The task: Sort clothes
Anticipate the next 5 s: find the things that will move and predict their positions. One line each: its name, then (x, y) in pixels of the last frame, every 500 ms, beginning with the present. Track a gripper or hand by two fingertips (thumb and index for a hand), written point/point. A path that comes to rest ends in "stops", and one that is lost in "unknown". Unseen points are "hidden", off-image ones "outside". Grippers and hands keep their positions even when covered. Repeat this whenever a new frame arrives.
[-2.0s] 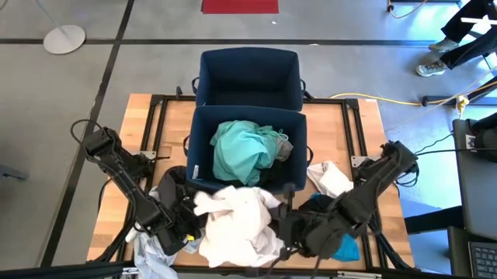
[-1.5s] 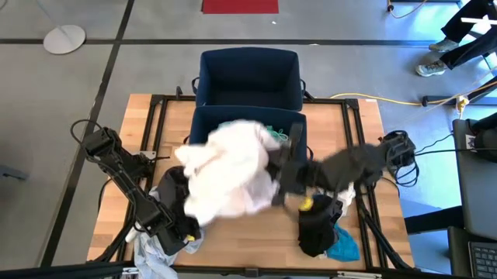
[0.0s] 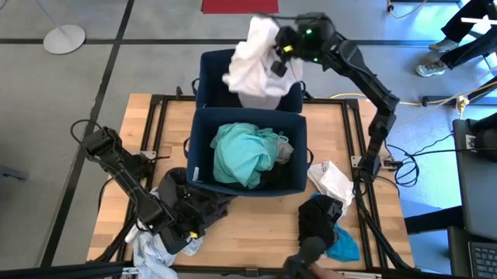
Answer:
large white garment: (260, 64) (262, 78) (258, 81) (256, 85) (256, 87) (256, 89) stops
human hand: (306, 275)/(311, 263) (296, 270)/(304, 258) (289, 259)/(297, 243) (294, 257)/(305, 239) outside outside outside outside outside outside outside
robot's right gripper: (269, 45)/(271, 42) (269, 69)/(270, 67) (267, 69)/(268, 66) (268, 73)/(273, 63) (282, 92)/(287, 78) (291, 148)/(293, 133) (320, 183)/(325, 169) (325, 209)/(332, 197) (318, 224)/(325, 214) (315, 219)/(321, 210) (319, 212)/(320, 211)

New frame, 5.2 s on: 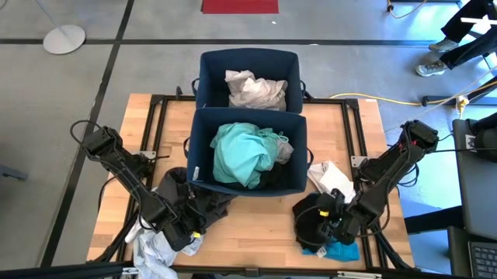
small white cloth: (332, 184) (332, 184) (332, 184) (332, 184) (332, 184) (332, 184) (329, 183) (327, 183) (326, 180) (324, 168) (322, 138)
black garment with tag: (314, 221) (289, 219) stops
robot's right gripper: (313, 215)/(314, 214) (285, 214)/(286, 212) (287, 214)/(288, 210) (303, 215)/(307, 203) (332, 195)/(340, 185) (331, 194)/(339, 186) (325, 195)/(332, 187) (329, 191)/(330, 190) (330, 188)/(330, 187) (329, 171)/(330, 170) (326, 141)/(326, 141)

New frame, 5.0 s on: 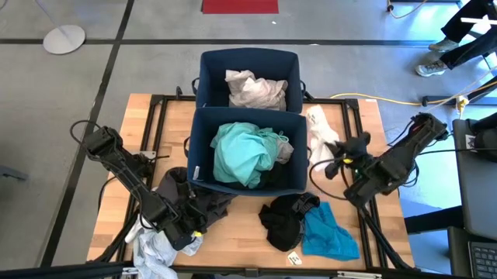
small white cloth: (322, 138) (322, 104) (286, 83) (272, 64) (268, 67) (270, 88) stops
robot's right gripper: (326, 141)/(326, 141) (326, 110)/(326, 110) (293, 88)/(293, 87) (277, 66)/(278, 66) (274, 69)/(279, 64) (280, 77)/(290, 65) (292, 133)/(299, 118) (306, 191)/(311, 176) (320, 220)/(328, 208) (327, 228)/(337, 218) (325, 235)/(334, 223)

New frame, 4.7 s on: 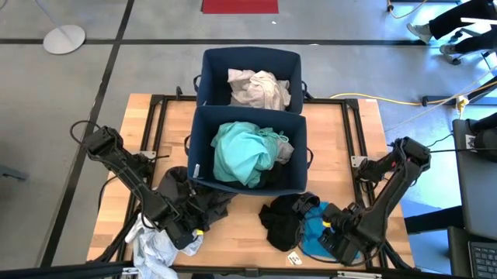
bright blue garment: (328, 234) (328, 234) (328, 234) (328, 234) (325, 237) (314, 236) (296, 218) (278, 200) (265, 152) (264, 140) (267, 143)
robot's right gripper: (327, 230)/(338, 220) (324, 233)/(333, 222) (320, 232)/(328, 222) (324, 227)/(325, 226) (328, 233)/(328, 232) (323, 246)/(324, 245) (310, 240)/(311, 238) (287, 204)/(288, 203) (271, 151)/(272, 150) (272, 144)/(273, 143) (268, 145)/(270, 141)

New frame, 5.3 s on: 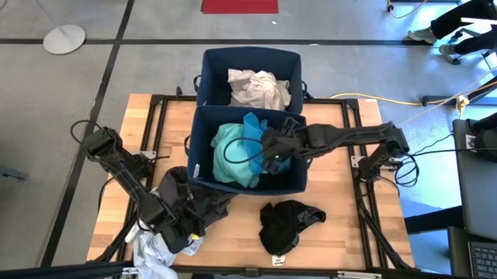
bright blue garment: (268, 144) (273, 146) (273, 148) (274, 149) (274, 150) (287, 152) stops
dark gray garment: (194, 200) (194, 200) (194, 200) (194, 200) (196, 201) (213, 209) (208, 210) stops
navy fabric bin: (248, 150) (248, 150) (248, 151) (248, 151) (248, 151) (262, 154) stops
mint green garment: (242, 154) (242, 154) (242, 155) (242, 155) (241, 155) (253, 159) stops
robot's left gripper: (213, 196)/(216, 208) (209, 199)/(212, 211) (206, 204)/(208, 216) (205, 204)/(208, 215) (210, 207)/(210, 210) (226, 216)/(226, 218) (215, 213)/(213, 223) (182, 220)/(181, 231) (165, 240)/(166, 250) (174, 233)/(174, 244) (176, 240)/(176, 241)
robot's right gripper: (265, 149)/(271, 138) (268, 184)/(272, 165) (280, 224)/(284, 207) (281, 242)/(284, 225) (276, 232)/(281, 216) (276, 229)/(281, 214) (276, 229)/(281, 213) (276, 228)/(281, 212) (276, 226)/(281, 210) (274, 223)/(280, 208) (274, 222)/(280, 207)

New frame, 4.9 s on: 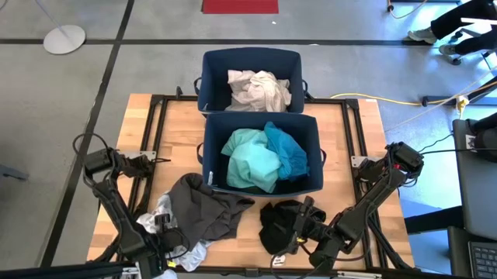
dark gray garment: (207, 210) (207, 212) (209, 216) (212, 222) hidden (211, 226) stops
pale blue shirt: (168, 243) (172, 247) (186, 256) (202, 250) (226, 230) (247, 153) (250, 156) (253, 158) (250, 160) (246, 161) (245, 161)
robot's left gripper: (176, 239)/(176, 240) (173, 258)/(173, 258) (179, 265)/(179, 266) (191, 246)/(190, 247) (201, 212)/(201, 214) (215, 133)/(216, 135) (254, 115)/(254, 118) (262, 133)/(262, 135) (249, 154)/(249, 155) (247, 152)/(248, 155) (246, 144)/(247, 155)

